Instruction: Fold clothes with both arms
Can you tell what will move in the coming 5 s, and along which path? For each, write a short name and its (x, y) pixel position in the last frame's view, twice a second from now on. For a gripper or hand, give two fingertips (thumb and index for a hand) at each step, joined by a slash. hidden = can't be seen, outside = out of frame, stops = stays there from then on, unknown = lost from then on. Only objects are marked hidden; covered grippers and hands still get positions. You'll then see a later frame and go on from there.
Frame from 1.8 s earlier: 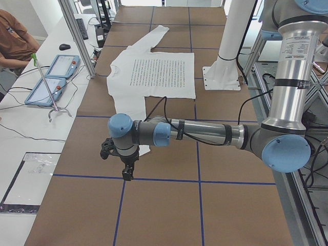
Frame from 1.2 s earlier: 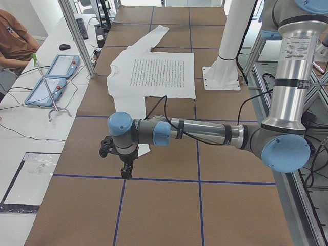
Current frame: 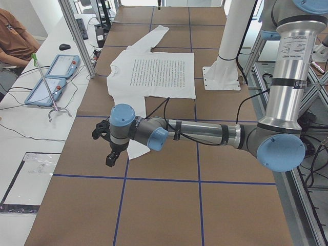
hand on the left: (31, 61)/(33, 65) (33, 54)/(35, 57) (35, 47)/(38, 49) (34, 47)/(37, 49) (30, 54)/(32, 57) (27, 61)/(26, 65) (23, 65)/(22, 70) (19, 67)/(17, 72) (19, 65)/(18, 70) (21, 64)/(21, 68) (25, 64)/(25, 67)
hand on the right: outside outside (34, 39)/(38, 43) (35, 39)/(39, 43) (38, 39)/(42, 42) (41, 39)/(44, 41) (42, 39)/(45, 41) (42, 40)/(44, 42) (42, 40)/(44, 42) outside outside
robot's right gripper: (159, 10)/(159, 6) (160, 18)/(159, 14) (160, 24)/(159, 20) (161, 27)/(160, 22) (161, 28)/(161, 23) (162, 29)/(161, 24) (162, 29)/(162, 26) (162, 29)/(162, 28) (161, 28)/(161, 28) (157, 26)/(157, 26) (145, 30)/(145, 30)

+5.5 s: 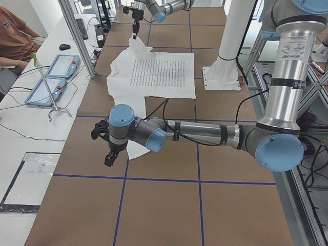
robot's left gripper: (111, 164)/(121, 148) (112, 165)/(122, 150) (112, 165)/(122, 150) (111, 164)/(121, 148) (110, 163)/(120, 148) (117, 158)/(122, 142) (131, 153)/(133, 138) (135, 156)/(136, 142) (133, 161)/(135, 147) stops
robot's right gripper: (135, 39)/(135, 39) (137, 54)/(137, 54) (134, 69)/(134, 69) (131, 79)/(132, 77) (130, 79)/(132, 75) (133, 71)/(135, 66) (137, 51)/(140, 45) (141, 29)/(141, 23) (144, 21)/(144, 15) stops

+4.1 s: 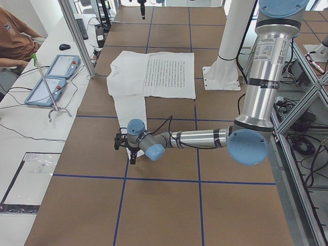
robot's left gripper: (133, 162)/(135, 148) (133, 162)/(135, 148) (134, 162)/(136, 149) (133, 162)/(135, 150) (134, 162)/(135, 150) (134, 161)/(136, 151) (134, 161)/(135, 152) (135, 158)/(135, 154) (134, 151)/(134, 150) (133, 136)/(133, 136) (128, 107)/(129, 106)

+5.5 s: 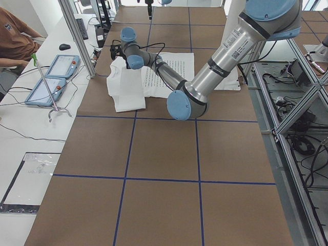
robot's left gripper: (129, 67)/(128, 67) (133, 35)/(133, 35) (143, 29)/(143, 29) (141, 41)/(141, 40) (148, 47)/(148, 47) (152, 50)/(152, 48) (152, 52)/(151, 43) (153, 62)/(153, 51) (158, 71)/(159, 61) (160, 78)/(164, 68) (161, 83)/(164, 72)
robot's right gripper: (151, 20)/(151, 15) (151, 20)/(151, 15) (151, 20)/(151, 15) (150, 20)/(151, 15) (150, 21)/(151, 16) (151, 21)/(151, 16) (150, 21)/(151, 16) (152, 23)/(152, 18) (161, 34)/(162, 30) (175, 46)/(177, 41) (186, 54)/(187, 49)

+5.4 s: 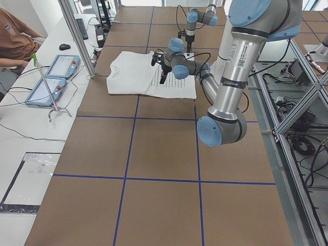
robot's left gripper: (161, 83)/(164, 73) (161, 84)/(164, 73) (161, 84)/(164, 74) (161, 84)/(164, 74) (161, 84)/(164, 74) (160, 85)/(164, 75) (161, 88)/(164, 78) (174, 94)/(173, 84) (192, 96)/(190, 86) (196, 99)/(193, 89) (196, 101)/(193, 92)

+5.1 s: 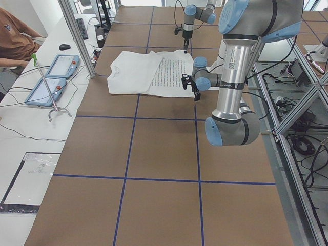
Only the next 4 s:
white long-sleeve printed shirt: (152, 74) (151, 74) (151, 73) (151, 73) (154, 73) (160, 73) (166, 73) (167, 74) (160, 76)
robot's left gripper: (196, 101)/(193, 92) (196, 101)/(194, 94) (196, 98)/(194, 93) (195, 95)/(195, 94) (195, 87)/(195, 87) (199, 82)/(199, 82) (215, 75)/(215, 74) (211, 74)/(211, 74) (187, 75)/(187, 74)
robot's right gripper: (185, 54)/(185, 54) (185, 53)/(185, 53) (184, 53)/(184, 52) (184, 52)/(184, 52) (184, 50)/(184, 50) (194, 42)/(194, 42) (205, 37)/(205, 37) (197, 37)/(197, 37) (179, 36)/(179, 36)

